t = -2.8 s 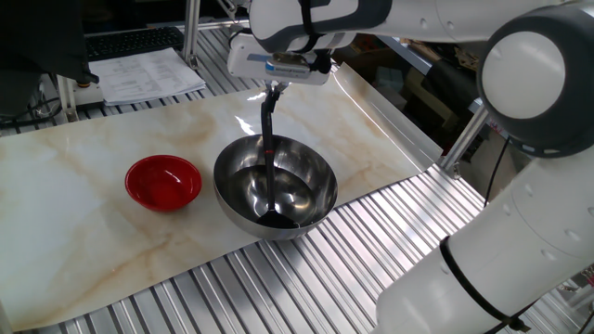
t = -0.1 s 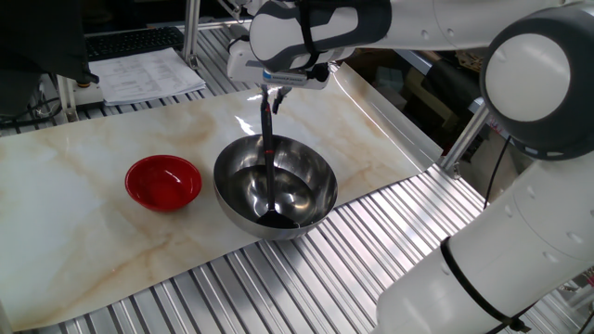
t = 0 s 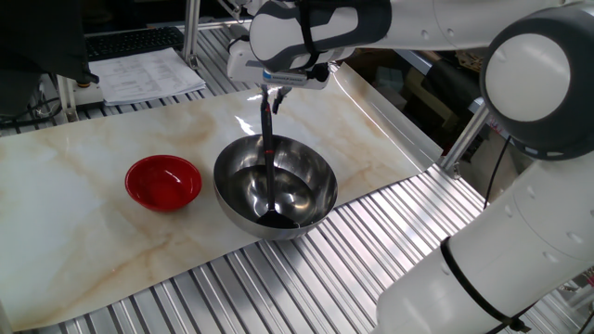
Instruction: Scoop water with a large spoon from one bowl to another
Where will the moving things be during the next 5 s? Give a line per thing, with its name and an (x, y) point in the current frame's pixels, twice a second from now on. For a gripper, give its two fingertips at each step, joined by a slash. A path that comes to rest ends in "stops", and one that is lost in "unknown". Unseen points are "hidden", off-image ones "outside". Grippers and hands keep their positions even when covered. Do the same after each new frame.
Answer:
gripper: (269, 110)/(269, 110) (269, 110)/(269, 110) (269, 110)/(269, 110) (286, 118)/(251, 117) (285, 127)/(251, 127) (285, 133)/(251, 133) (285, 137)/(252, 138) (284, 142)/(251, 143) (283, 148)/(250, 149) stops

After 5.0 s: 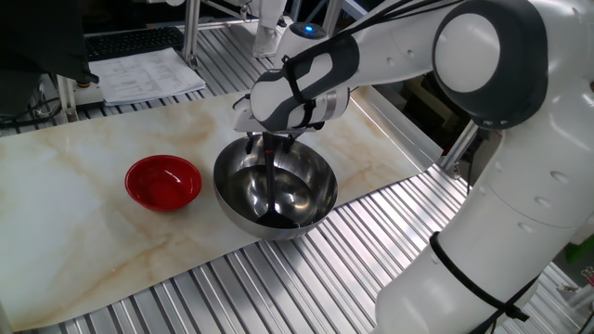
black ladle: (273, 175) (273, 175) (273, 175) (273, 175) (273, 175) (276, 175) (276, 175) (276, 175) (276, 170) (278, 158) (278, 155)
gripper: (282, 152)/(250, 153) (282, 154)/(250, 155) (282, 154)/(250, 156) (282, 153)/(250, 155) (282, 153)/(250, 155) (282, 153)/(250, 155) (282, 153)/(250, 155) (270, 153)/(263, 154) (272, 145)/(264, 146) (277, 124)/(269, 124) (278, 121)/(270, 121)

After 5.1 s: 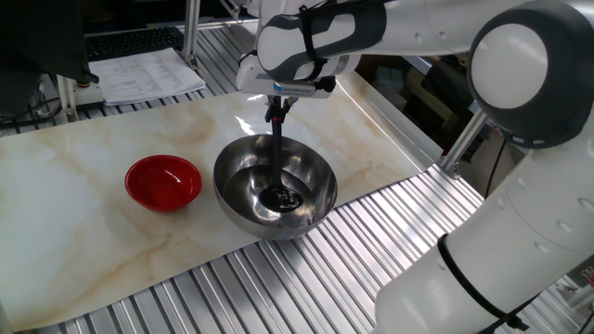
black ladle: (278, 155) (275, 147) (270, 142) (264, 134) (260, 128) (255, 123) (252, 121) (247, 116) (240, 110) stops
gripper: (278, 121)/(270, 121) (277, 112)/(269, 111) (275, 109)/(267, 108) (270, 101)/(262, 100) (267, 95)/(259, 94) (264, 89)/(256, 88) (262, 88)/(254, 86) (258, 83)/(250, 81) (252, 77)/(244, 76) stops

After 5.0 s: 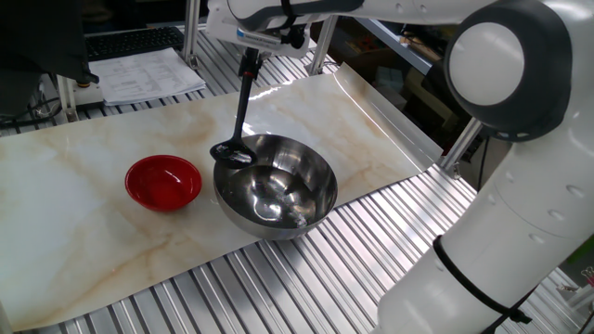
black ladle: (240, 110) (240, 109) (240, 110) (239, 110) (237, 108) (236, 105) (232, 104) (222, 104) (211, 106) (203, 109) (196, 113)
gripper: (252, 78)/(244, 76) (252, 77)/(243, 75) (252, 78)/(243, 76) (252, 76)/(243, 74) (251, 75)/(243, 73) (250, 70)/(242, 68) (248, 71)/(240, 69) (238, 71)/(229, 68) (232, 73)/(224, 70) (225, 76)/(217, 73) (219, 82)/(211, 79)

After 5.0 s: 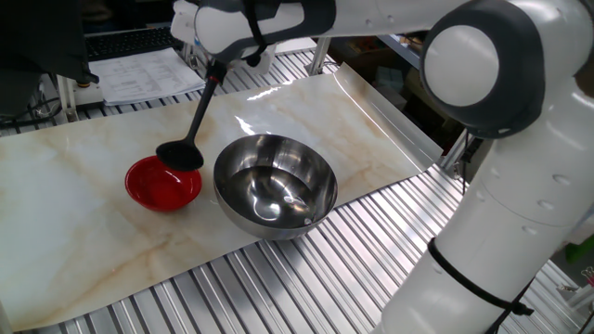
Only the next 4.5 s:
black ladle: (196, 113) (191, 119) (188, 123) (186, 127) (185, 129) (183, 132) (181, 133) (177, 132) (171, 131) (168, 128)
gripper: (219, 82)/(211, 78) (214, 87)/(206, 84) (211, 91)/(203, 88) (209, 95)/(201, 93) (207, 98)/(199, 95) (206, 101)/(198, 98) (204, 102)/(196, 99) (204, 104)/(196, 100) (199, 104)/(192, 100) (197, 105)/(189, 100)

